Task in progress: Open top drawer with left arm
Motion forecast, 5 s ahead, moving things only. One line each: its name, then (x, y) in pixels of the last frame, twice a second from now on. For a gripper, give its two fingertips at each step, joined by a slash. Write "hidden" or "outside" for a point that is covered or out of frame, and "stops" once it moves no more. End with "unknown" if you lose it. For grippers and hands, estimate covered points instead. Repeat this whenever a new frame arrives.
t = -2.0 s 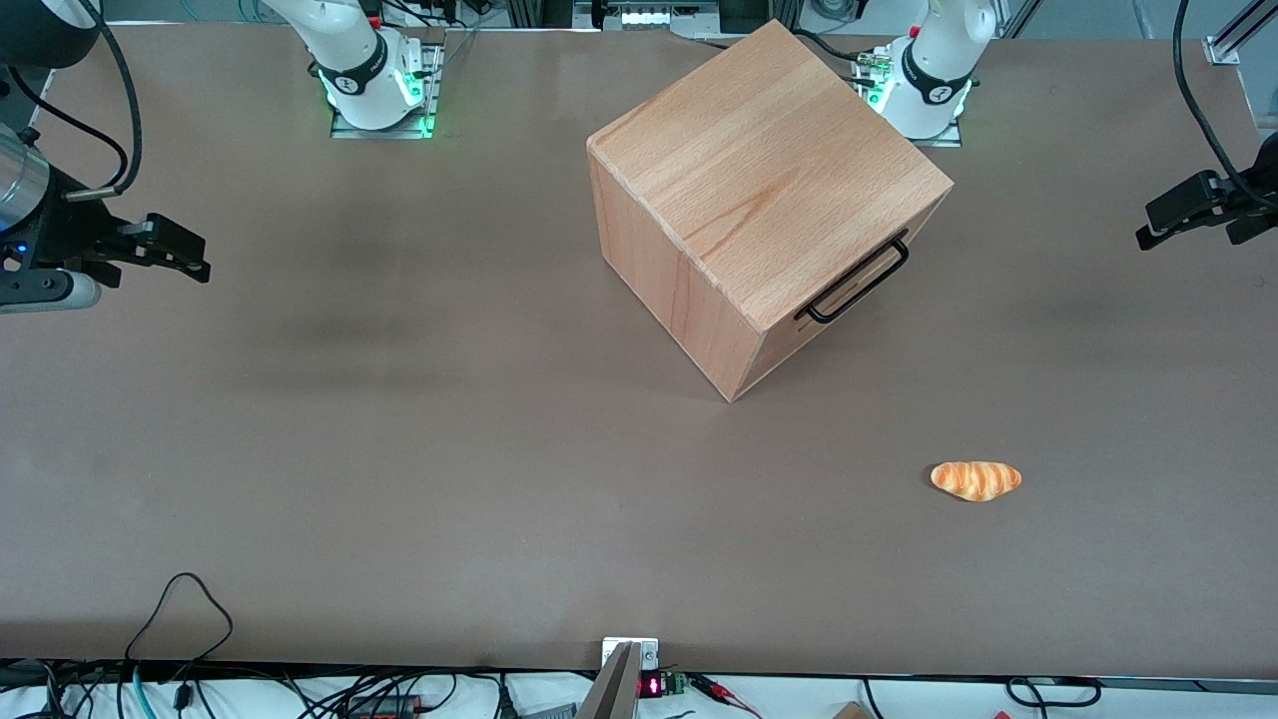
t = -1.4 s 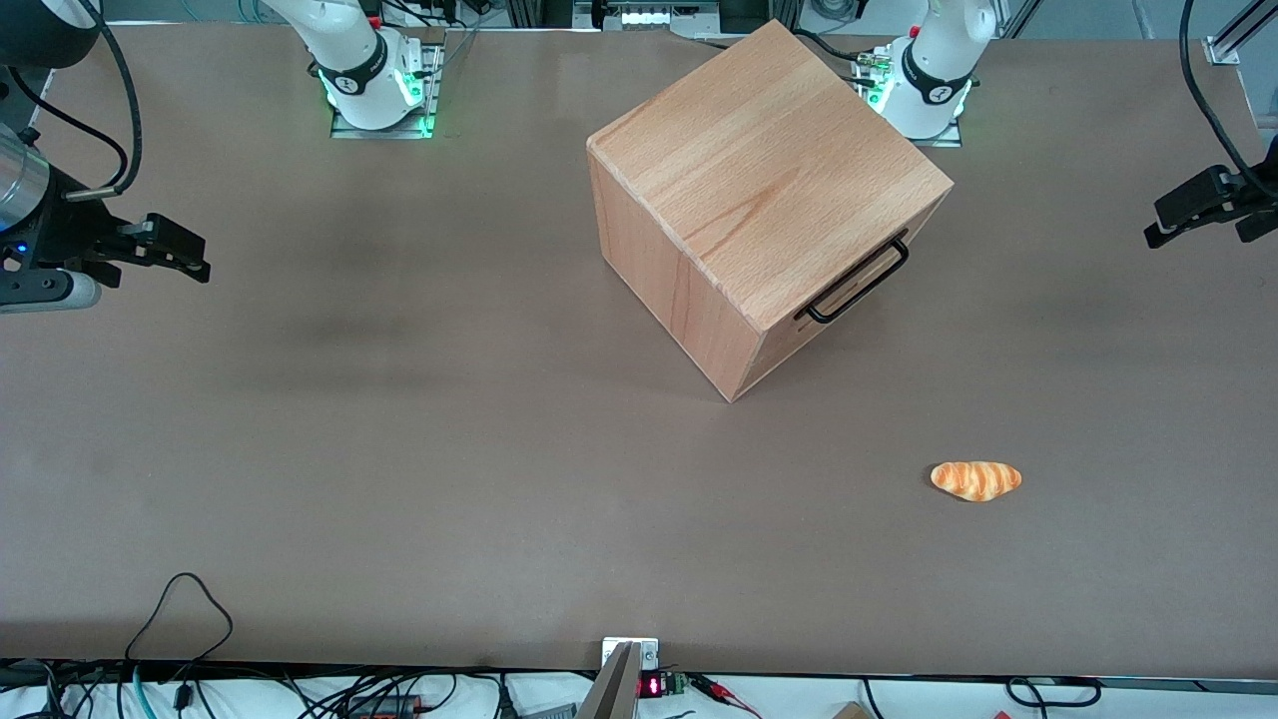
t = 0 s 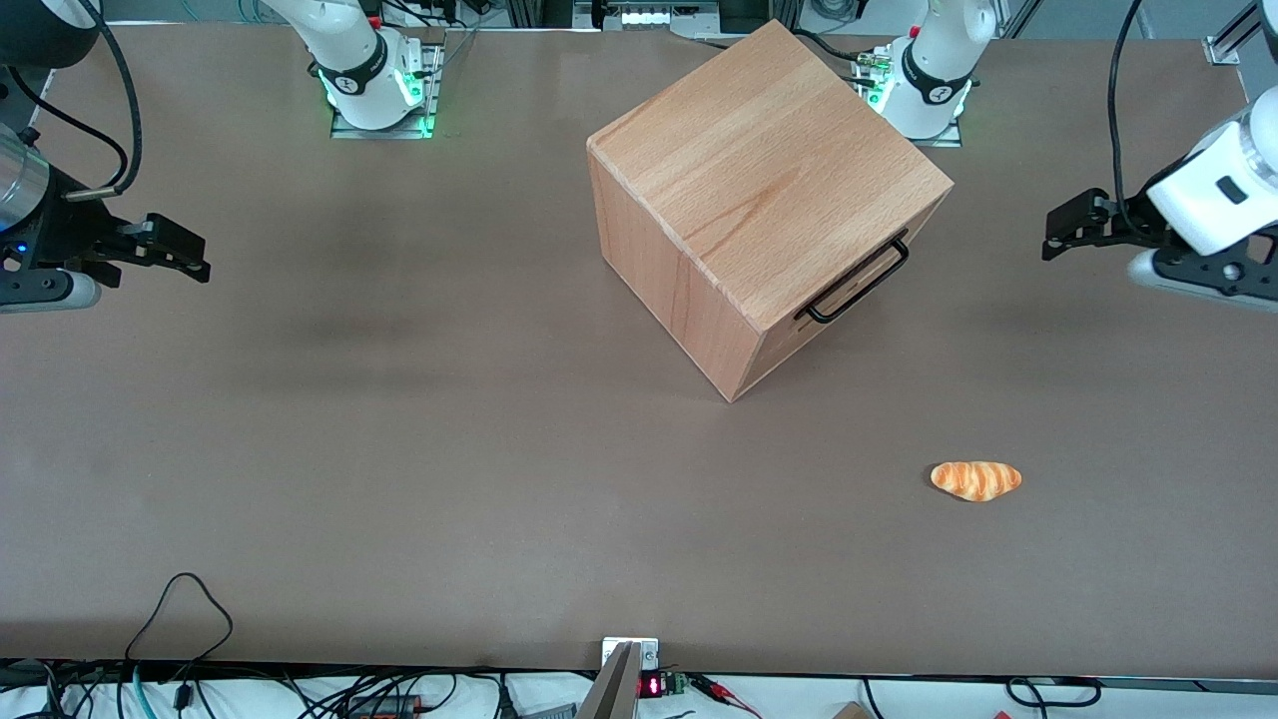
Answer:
wooden top drawer with black handle: (779, 210) (779, 210) (779, 210) (779, 210) (779, 210) (779, 210) (779, 210) (785, 216) (801, 232) (817, 248) (828, 261)
gripper: (1047, 253)/(1128, 269) (986, 256)/(1054, 294) (909, 279)/(963, 325) (878, 291)/(921, 340) (859, 293)/(895, 344) (855, 293)/(888, 344) (851, 296)/(882, 347) (852, 302)/(884, 353) (870, 318)/(902, 368) (894, 331)/(928, 381) (904, 339)/(938, 389)

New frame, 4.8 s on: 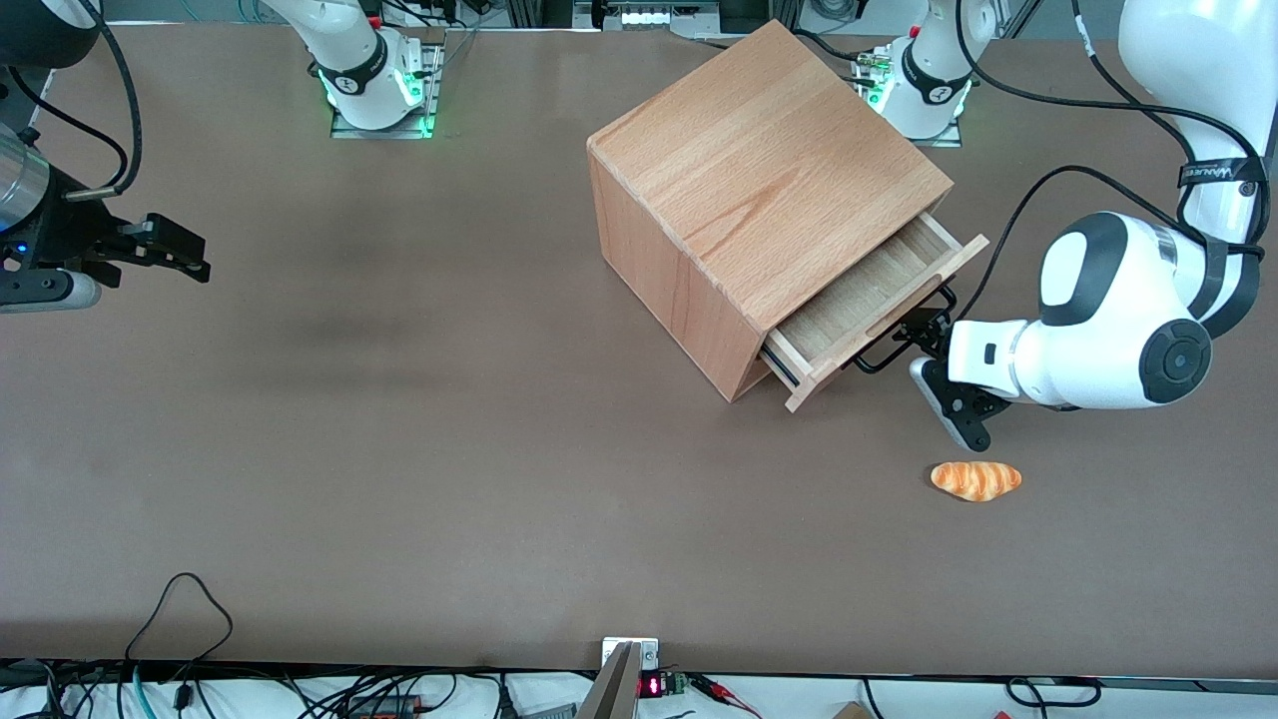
wooden top drawer with black handle: (823, 256) (835, 268) (849, 282) (860, 295) (871, 306) (877, 312) (881, 316) (881, 316) (882, 317) stops
gripper: (899, 336)/(933, 386) (911, 346)/(945, 395) (930, 360)/(966, 408) (944, 373)/(980, 421) (956, 383)/(993, 431) (964, 389)/(1002, 436) (969, 394)/(1006, 440) (968, 393)/(1006, 439) (970, 394)/(1006, 437) (984, 391)/(1020, 433) (998, 388)/(1034, 431)

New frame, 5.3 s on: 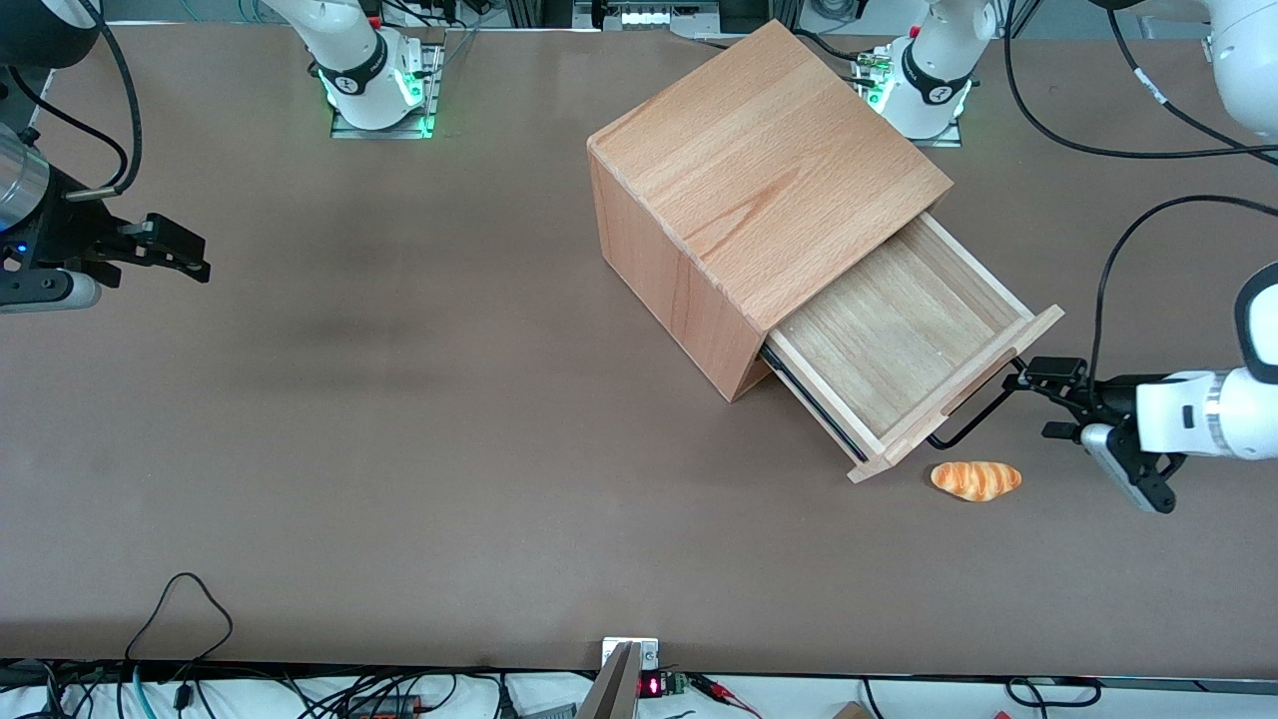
gripper: (1008, 383)/(1045, 427) (1042, 371)/(1088, 412) (1110, 356)/(1174, 386) (1158, 341)/(1234, 358) (1152, 319)/(1239, 329) (1158, 282)/(1249, 288) (1148, 254)/(1238, 257) (1133, 230)/(1220, 228) (1132, 242)/(1219, 240) (1132, 252)/(1219, 249) (1132, 252)/(1218, 249)

